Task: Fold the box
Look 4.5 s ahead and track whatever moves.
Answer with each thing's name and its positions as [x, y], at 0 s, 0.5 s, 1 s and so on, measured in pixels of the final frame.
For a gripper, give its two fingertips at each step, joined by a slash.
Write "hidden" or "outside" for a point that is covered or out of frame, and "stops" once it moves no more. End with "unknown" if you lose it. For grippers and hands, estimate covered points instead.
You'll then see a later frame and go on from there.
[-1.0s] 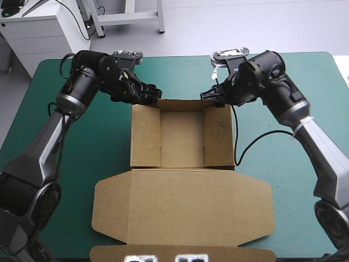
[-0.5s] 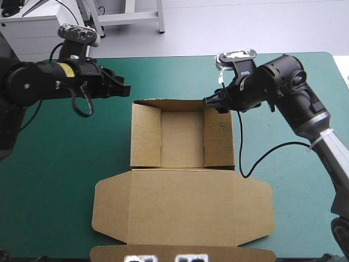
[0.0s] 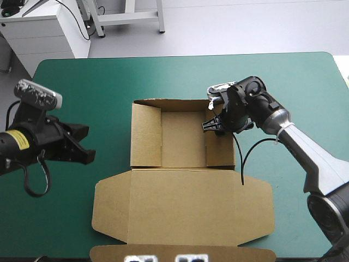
brown cardboard box: [183, 187] [188, 184] [200, 179] [264, 155] [297, 152] stops
left gripper: [88, 128]/[92, 156] [86, 169]/[90, 196] [84, 204]/[89, 232] [82, 203]/[88, 230] [78, 203]/[86, 228] [73, 207]/[84, 228] [74, 210]/[85, 231] [75, 211]/[85, 234] [75, 212]/[85, 239] [76, 212]/[85, 243]
right gripper: [219, 133]/[234, 131] [223, 130]/[233, 128] [237, 125]/[241, 125] [309, 114]/[313, 115] outside outside outside [327, 125]/[337, 130] [307, 169]/[315, 172] [287, 213]/[292, 214]

